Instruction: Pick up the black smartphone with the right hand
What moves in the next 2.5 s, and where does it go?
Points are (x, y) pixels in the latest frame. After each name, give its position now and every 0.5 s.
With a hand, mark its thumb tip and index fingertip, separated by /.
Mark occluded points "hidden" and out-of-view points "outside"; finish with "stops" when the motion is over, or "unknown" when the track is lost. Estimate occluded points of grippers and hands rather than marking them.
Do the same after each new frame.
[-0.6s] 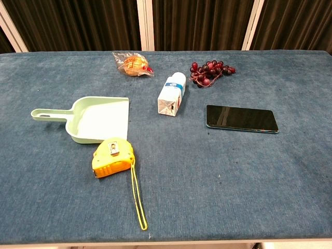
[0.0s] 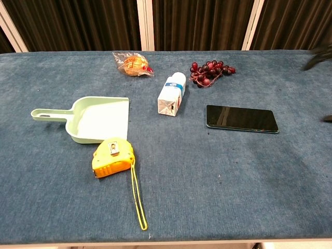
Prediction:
black smartphone: (241, 119) (241, 119) (241, 118) (243, 116) (251, 113) (264, 114)
right robot hand: (322, 120)/(304, 69) (257, 135)/(246, 101) (248, 135)/(239, 107) (249, 130)/(239, 109) (260, 120)/(247, 111) (273, 117)/(261, 106)

